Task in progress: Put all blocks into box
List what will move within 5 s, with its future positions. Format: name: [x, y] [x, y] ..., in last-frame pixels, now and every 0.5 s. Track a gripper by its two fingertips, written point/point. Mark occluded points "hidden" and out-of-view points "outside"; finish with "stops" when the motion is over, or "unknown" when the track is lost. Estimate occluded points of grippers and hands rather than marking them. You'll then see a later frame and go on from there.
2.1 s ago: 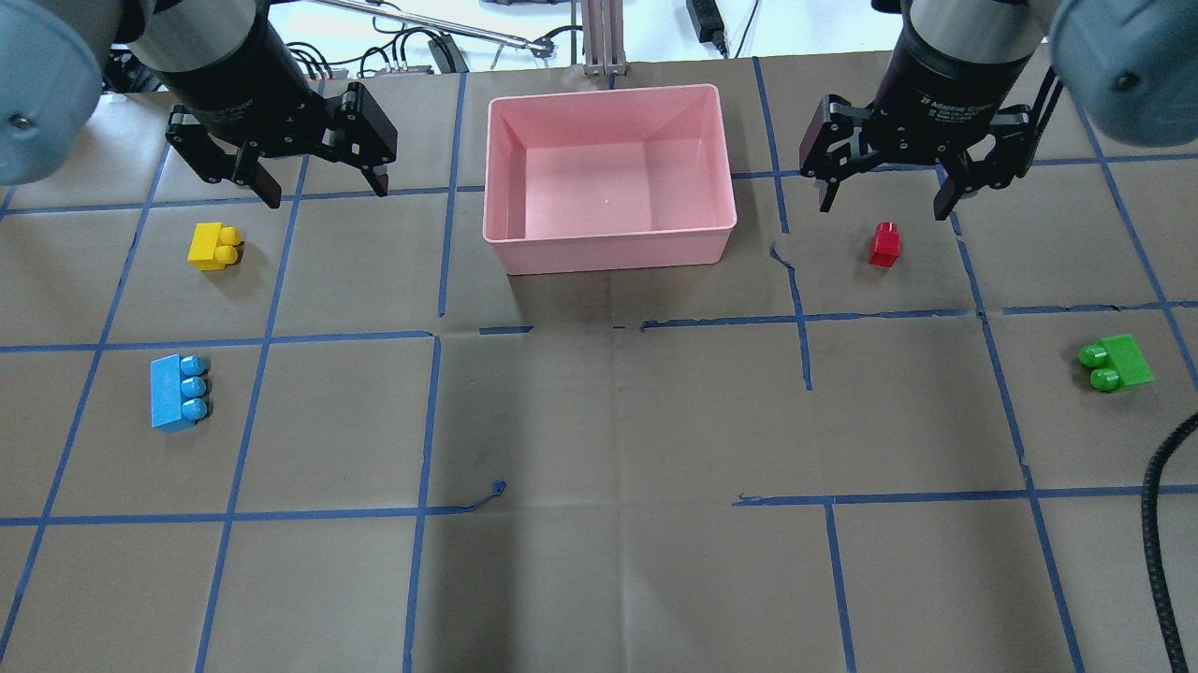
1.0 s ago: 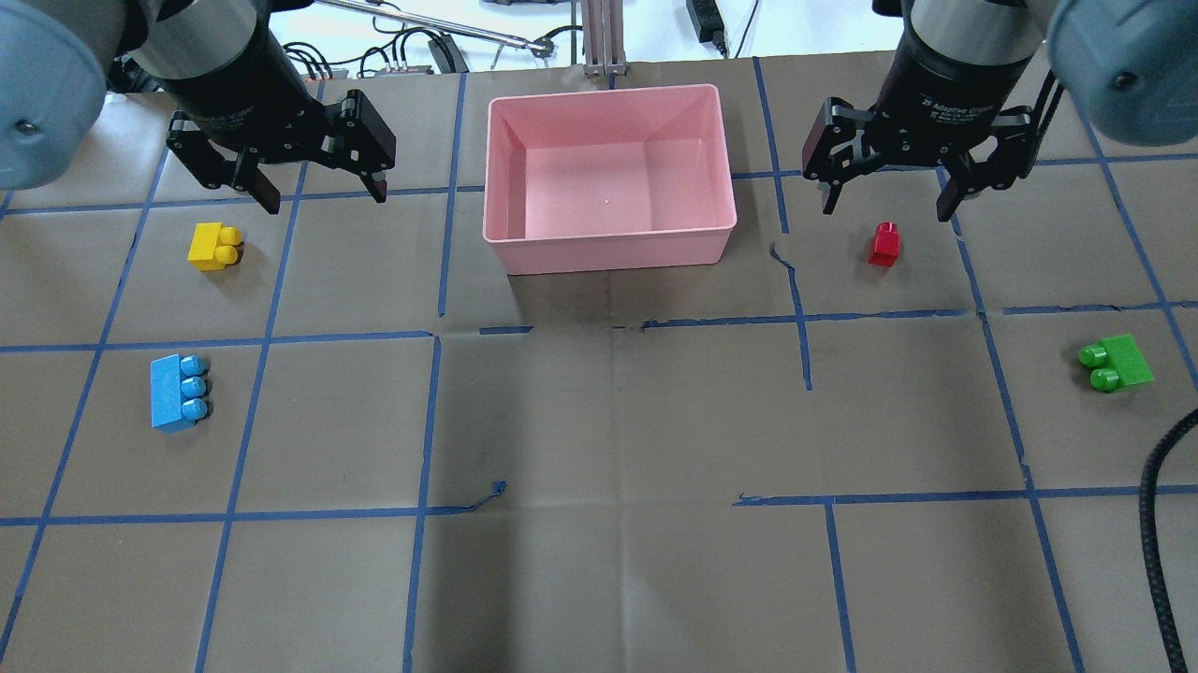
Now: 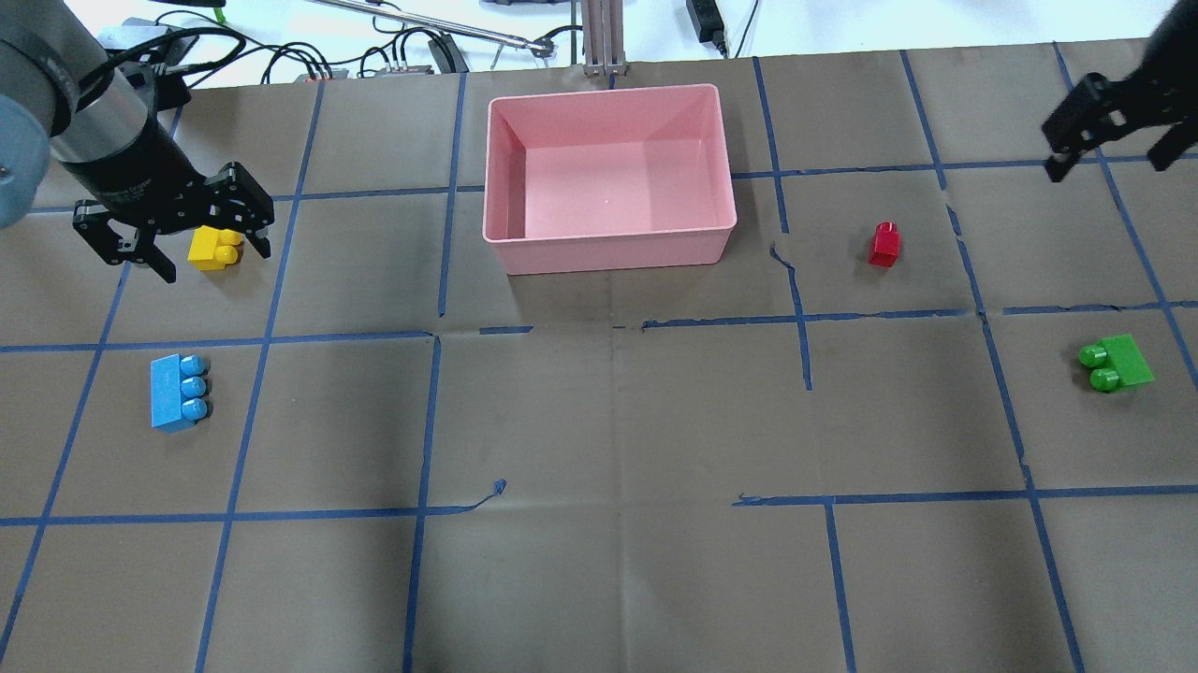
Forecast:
blue block: [180, 393] [180, 393] [180, 393] [180, 393] [180, 393] [175, 390] [165, 383] [173, 358] [245, 282] [392, 180] [524, 150]
green block: [1116, 363] [1116, 363] [1116, 363] [1116, 363] [1116, 363] [1123, 352] [1137, 331] [1146, 276] [1124, 187] [1047, 142] [950, 120]
robot's left gripper: [174, 287]/[258, 262] [167, 299]/[240, 277] [172, 315]/[238, 298] [171, 330]/[237, 314] [145, 392]/[212, 378] [144, 405]/[209, 392] [167, 399]/[198, 393] [193, 363]/[205, 361] [267, 276]/[279, 275] [445, 151]/[456, 153] [542, 138]/[554, 142]
robot's right gripper: [1094, 181]/[1190, 169] outside [1175, 303]/outside [1114, 345]/[1184, 338] [1090, 365]/[1155, 360] [1092, 371]/[1146, 366] [1100, 364]/[1143, 360] [1116, 283]/[1161, 275] [1093, 187]/[1141, 180] [999, 144]/[1050, 139] [910, 126]/[962, 124]

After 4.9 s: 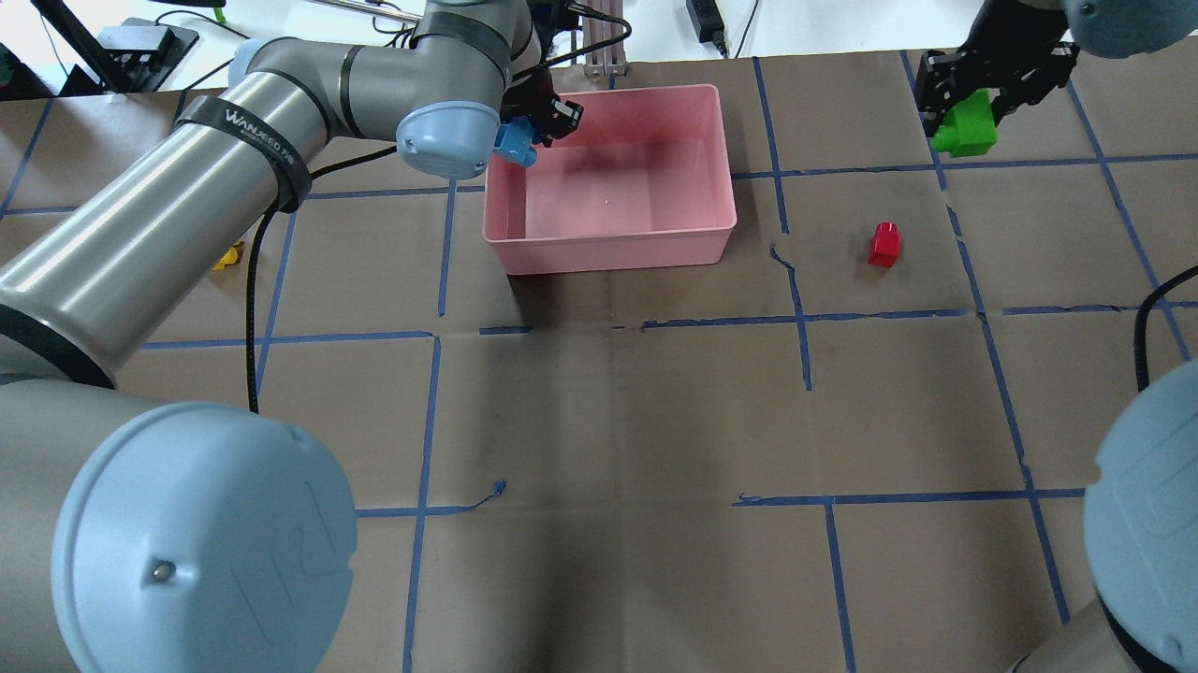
blue block: [517, 136] [544, 187] stops
green block: [966, 123] [903, 109] [845, 103] [760, 139] [673, 179] [624, 201] [619, 203] stops
yellow block: [215, 245] [215, 245] [215, 245] [215, 245] [215, 245] [216, 243] [219, 239] [221, 235] [274, 214] [421, 163] [532, 171]
robot's left gripper: [533, 133]/[544, 136] [524, 130]/[564, 142] [389, 98]/[456, 107] [235, 158]/[301, 154] [175, 217]/[239, 214] [180, 241]/[241, 238] [188, 254]/[248, 251] [207, 253]/[246, 251] [249, 217]/[288, 214] [401, 173]/[441, 164] [522, 169]/[564, 155]
robot's right gripper: [931, 132]/[983, 129] [867, 118]/[919, 117] [803, 111]/[854, 113] [676, 131]/[721, 135] [623, 170]/[666, 175] [629, 143]/[696, 150] [713, 111]/[786, 114] [841, 111]/[915, 108] [879, 168]/[950, 168] [862, 212]/[928, 215] [855, 241]/[913, 244]

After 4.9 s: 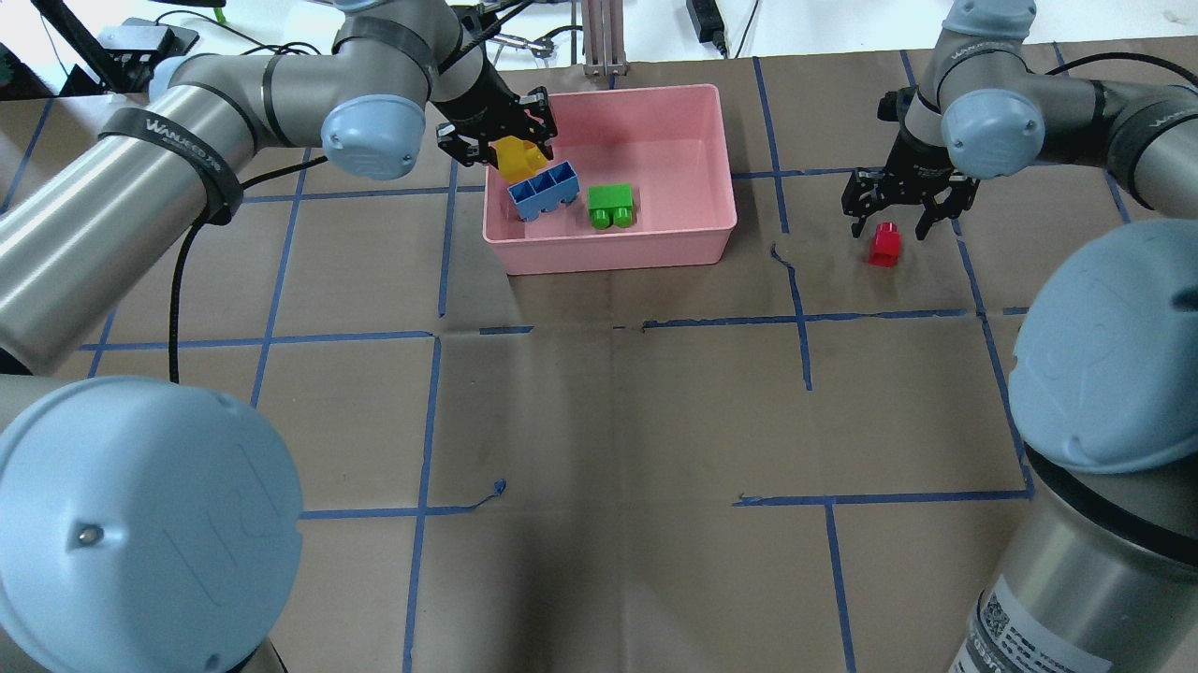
yellow block: [518, 157] [568, 212] [588, 234] stops
red block: [885, 243] [885, 240] [896, 202] [902, 139] [836, 125] [713, 156] [640, 198] [635, 232] stops
robot's left gripper: [504, 166]/[544, 152] [515, 169]/[577, 150] [450, 167]/[523, 158] [345, 178]/[434, 174] [305, 178]/[400, 175] [298, 183]/[395, 179] stops
robot's right gripper: [856, 233]/[916, 236] [859, 247]/[906, 250] [878, 215]/[902, 216] [896, 141]/[922, 142] [816, 103]/[844, 106] [670, 149]/[697, 154] [623, 175]/[684, 185] [641, 168]/[710, 168] [724, 135]/[798, 132] [787, 168]/[875, 167] [810, 224]/[910, 225]

